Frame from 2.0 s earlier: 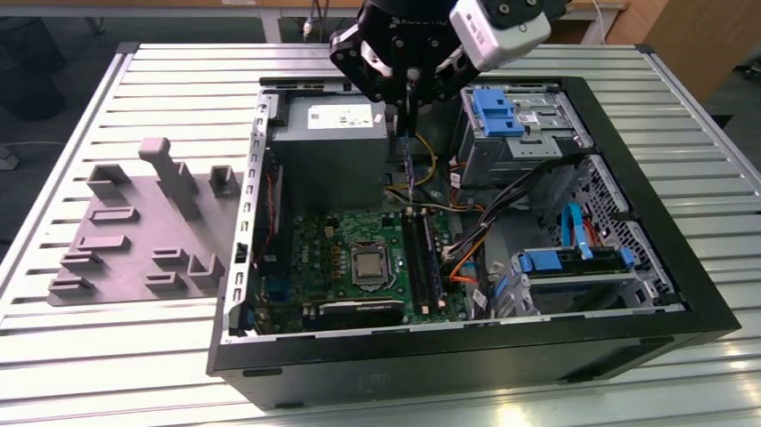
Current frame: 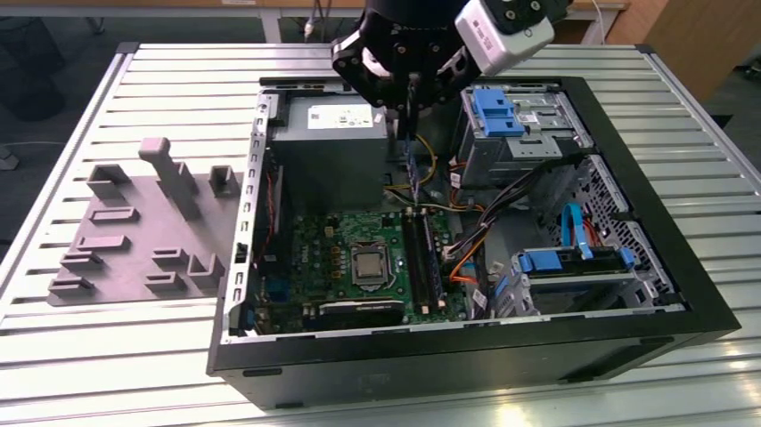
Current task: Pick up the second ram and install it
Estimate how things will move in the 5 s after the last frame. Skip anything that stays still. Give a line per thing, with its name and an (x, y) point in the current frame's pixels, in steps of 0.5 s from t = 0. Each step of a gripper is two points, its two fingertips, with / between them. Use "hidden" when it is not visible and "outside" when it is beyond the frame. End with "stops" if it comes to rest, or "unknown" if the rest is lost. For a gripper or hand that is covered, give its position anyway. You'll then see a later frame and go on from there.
blue RAM stick: (408, 152) (409, 154) (410, 156) (411, 158) (411, 161) (411, 164) (411, 169) (410, 175) (410, 179) (410, 183) (410, 186)
black two-finger gripper: (402, 140)/(410, 140) (403, 142)/(412, 142) (404, 143)/(413, 143) (405, 145)/(414, 145) (405, 149)/(414, 149) (405, 152)/(414, 152) (405, 157)/(414, 157) (404, 163)/(413, 163) (404, 167)/(413, 167) (404, 171)/(412, 171) (404, 175)/(412, 175)

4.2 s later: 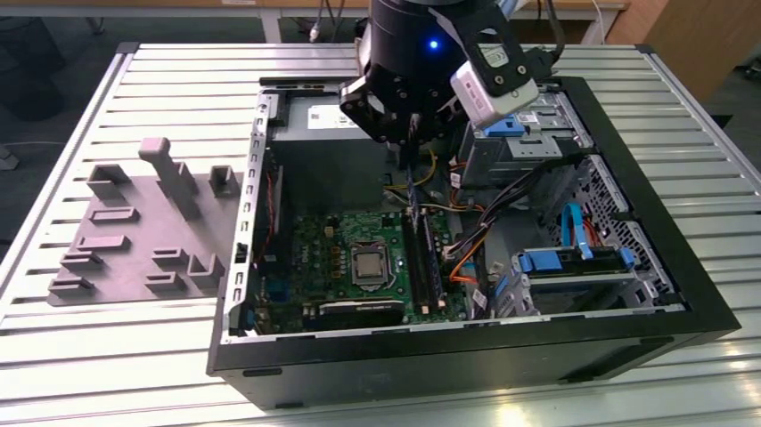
blue RAM stick: (410, 180) (410, 184) (409, 188) (409, 192) (408, 195) (408, 197) (409, 198) (408, 201) (408, 205) (408, 209) (408, 213)
black two-finger gripper: (404, 168)/(413, 168) (404, 172)/(412, 172) (403, 176)/(412, 176) (403, 180)/(411, 180) (403, 183)/(411, 183) (403, 185)/(412, 185) (404, 187)/(412, 187) (404, 191)/(411, 191) (402, 196)/(410, 196) (403, 200)/(410, 200) (403, 204)/(410, 204)

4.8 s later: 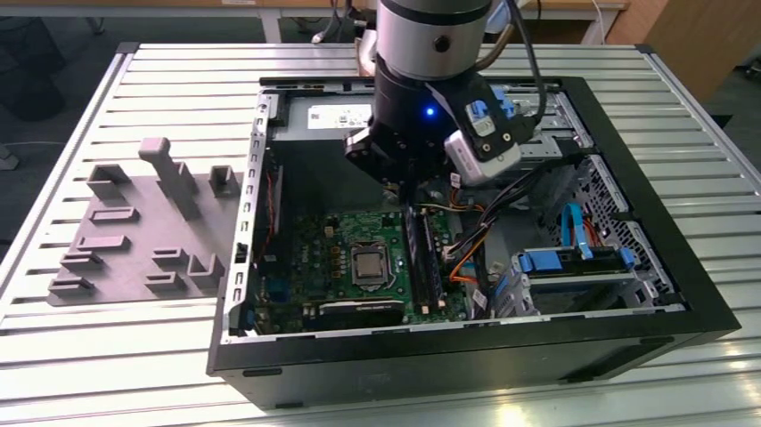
blue RAM stick: (408, 211) (408, 216) (408, 219) (409, 220) (410, 221) (411, 222) (413, 224) (415, 226) (417, 229) stops
black two-finger gripper: (403, 202)/(410, 202) (403, 207)/(410, 207) (403, 210)/(411, 210) (404, 211)/(412, 211) (405, 212)/(413, 212) (406, 213)/(414, 213) (408, 215)/(415, 215) (411, 217)/(418, 217) (412, 221)/(419, 221) stops

